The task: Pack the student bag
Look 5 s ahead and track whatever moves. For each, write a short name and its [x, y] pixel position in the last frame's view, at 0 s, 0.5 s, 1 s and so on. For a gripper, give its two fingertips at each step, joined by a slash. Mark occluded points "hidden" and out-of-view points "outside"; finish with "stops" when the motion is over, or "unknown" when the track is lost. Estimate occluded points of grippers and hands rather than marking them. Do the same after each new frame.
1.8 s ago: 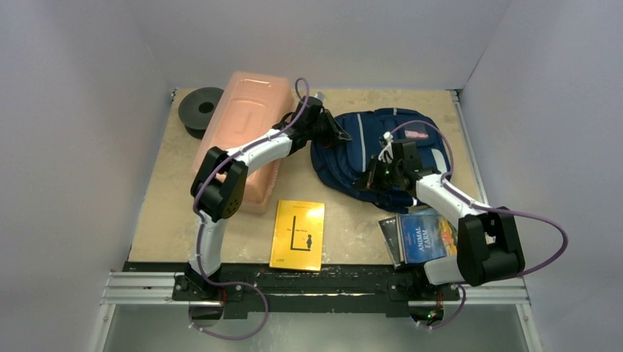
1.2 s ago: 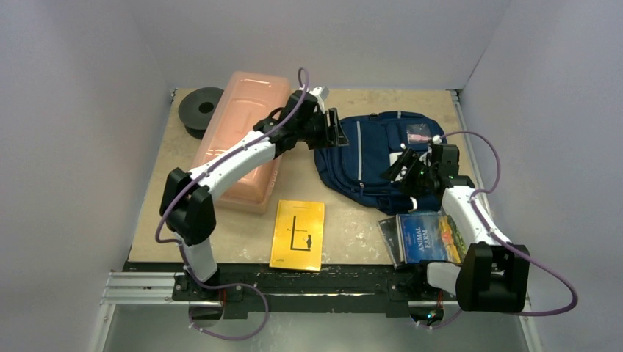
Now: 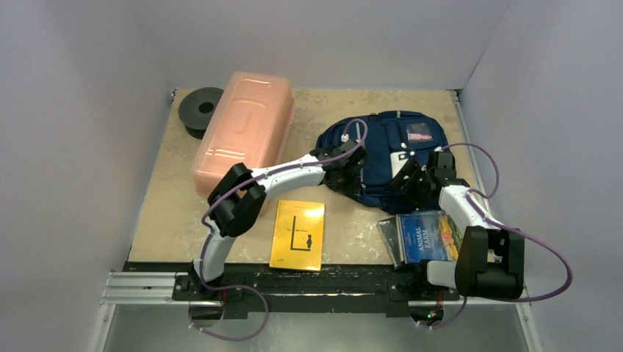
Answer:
navy blue backpack: [384, 160] [383, 154] [379, 145] [376, 139] stops
robot's left gripper: [352, 193]/[358, 193] [343, 185]/[343, 185] [350, 172]/[350, 172] [360, 173]/[369, 175] [358, 182]/[367, 185] [358, 184]/[364, 186] [359, 177]/[359, 178] [361, 169]/[361, 169] stops
robot's right gripper: [389, 186]/[405, 200] [392, 182]/[408, 196] [405, 152]/[423, 160] [383, 165]/[400, 174] [381, 176]/[396, 186] [382, 173]/[398, 182] [382, 165]/[402, 168] [382, 163]/[387, 159] [366, 177]/[372, 169] [370, 170]/[375, 165] [371, 177]/[394, 163]

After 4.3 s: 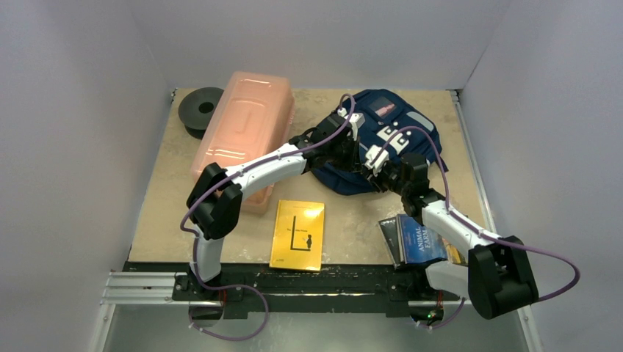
navy blue backpack: [375, 141] [375, 141] [375, 140] [385, 144] [386, 143] [378, 144] [381, 146] [388, 151] [395, 156] [401, 146] [400, 142]
robot's left gripper: [362, 169]/[362, 169] [363, 168]/[363, 168] [363, 169]/[363, 169] [337, 152]/[337, 152] [357, 163]/[365, 166] [371, 159]/[381, 161] [372, 158]/[379, 159] [369, 159]/[369, 159] [361, 164]/[361, 164] [365, 187]/[365, 187] [342, 175]/[349, 176]
robot's right gripper: [365, 174]/[371, 166] [371, 176]/[385, 165] [375, 171]/[384, 165] [398, 168]/[398, 168] [394, 165]/[394, 165] [387, 163]/[387, 163] [389, 163]/[389, 163] [390, 162]/[390, 162] [384, 161]/[384, 161] [371, 164]/[387, 155] [369, 169]/[387, 170]

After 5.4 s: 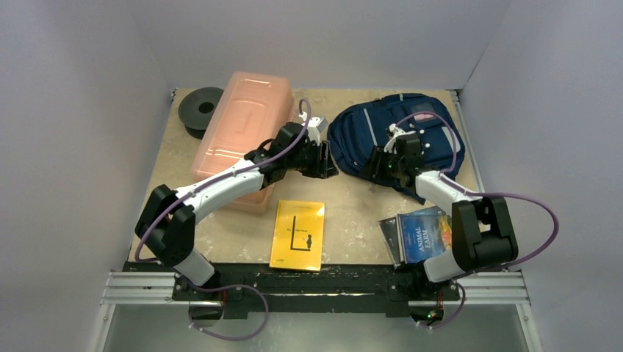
navy blue backpack: [396, 141] [395, 141] [394, 141] [394, 140] [395, 139] [400, 135] [400, 141] [401, 154] [398, 156] stops
robot's left gripper: [328, 170]/[337, 172] [326, 173]/[335, 175] [323, 170]/[332, 171] [317, 167]/[326, 169] [312, 174]/[320, 175] [310, 172]/[319, 174] [318, 170]/[326, 170] [357, 167]/[362, 169] [358, 165]/[364, 167] [356, 163]/[359, 164] [348, 161]/[348, 161]
robot's right gripper: [362, 172]/[371, 173] [357, 168]/[368, 171] [355, 165]/[365, 167] [371, 160]/[384, 149] [362, 169]/[371, 153] [371, 153]/[371, 152] [371, 154]/[372, 153] [375, 159]/[376, 159] stops

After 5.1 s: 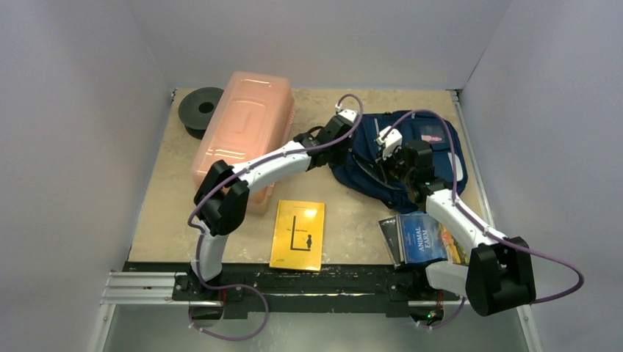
robot's left gripper: [341, 155]/[341, 155] [324, 147]/[330, 149] [343, 148]/[348, 155] [352, 159]/[354, 164] [351, 155]/[352, 156] [349, 154]/[349, 154] [348, 157]/[348, 157] [343, 133]/[343, 133] [352, 128]/[352, 128] [313, 113]/[333, 118] [273, 179]/[291, 185]
robot's right gripper: [378, 164]/[379, 164] [381, 168]/[382, 168] [381, 169]/[381, 168] [381, 170]/[382, 169] [382, 169]/[382, 169] [367, 171]/[378, 162] [363, 166]/[374, 157] [374, 168]/[376, 166] [382, 167]/[384, 166] [370, 162]/[392, 149] [326, 182]/[346, 177]

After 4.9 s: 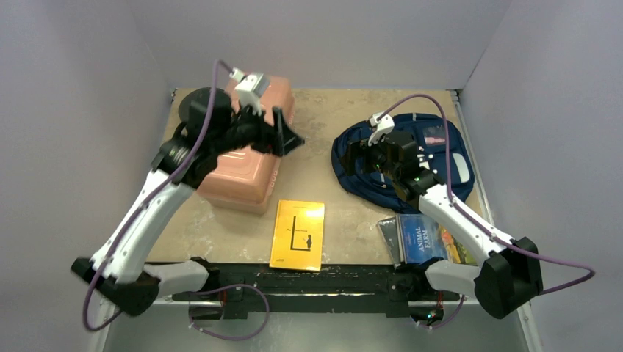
yellow book: [298, 235] [298, 235] [295, 234] [293, 234] [297, 235] [303, 232] [305, 224] [307, 199] [308, 214] [310, 227] [314, 194]
robot's left gripper: [283, 133]/[304, 139] [264, 241]/[282, 244] [262, 246]/[281, 244] [269, 246]/[286, 245] [276, 248]/[293, 250] [286, 243]/[304, 246] [293, 232]/[294, 232] [291, 205]/[292, 205] [276, 228]/[276, 229] [263, 174]/[282, 193] [254, 176]/[274, 188]
robot's right gripper: [342, 159]/[366, 150] [307, 245]/[326, 245] [308, 240]/[320, 242] [307, 241]/[317, 243] [306, 240]/[317, 242] [306, 237]/[317, 239] [310, 238]/[327, 238] [322, 194]/[339, 179] [321, 217]/[323, 196] [325, 212]/[324, 210] [335, 180]/[333, 179]

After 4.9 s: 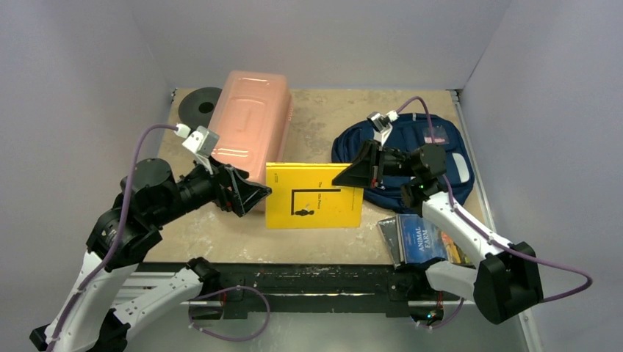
navy blue backpack: [403, 162] [403, 162] [403, 162] [403, 162] [406, 162] [407, 161] [403, 161] [402, 161] [394, 162] stops
yellow book: [314, 195] [311, 186] [267, 160] [259, 155] [264, 159] [267, 162] [284, 163] [329, 162] [352, 163] [376, 163] [378, 171]
robot's left gripper: [251, 173]/[271, 186] [288, 187]/[289, 188] [249, 161]/[251, 162] [244, 159]/[246, 159] [248, 161]/[250, 162] [252, 165]/[253, 165] [257, 165]/[259, 165] [310, 160]/[311, 160] [329, 168]/[330, 167] [372, 157]/[373, 155] [349, 170]/[369, 160]
robot's right gripper: [334, 182]/[333, 181] [336, 170]/[331, 167] [350, 147]/[377, 144] [357, 174]/[372, 166] [356, 168]/[370, 162] [357, 167]/[363, 164] [362, 165]/[362, 165] [369, 152]/[369, 152] [371, 139]/[371, 139] [364, 141]/[364, 141] [371, 144]/[371, 144]

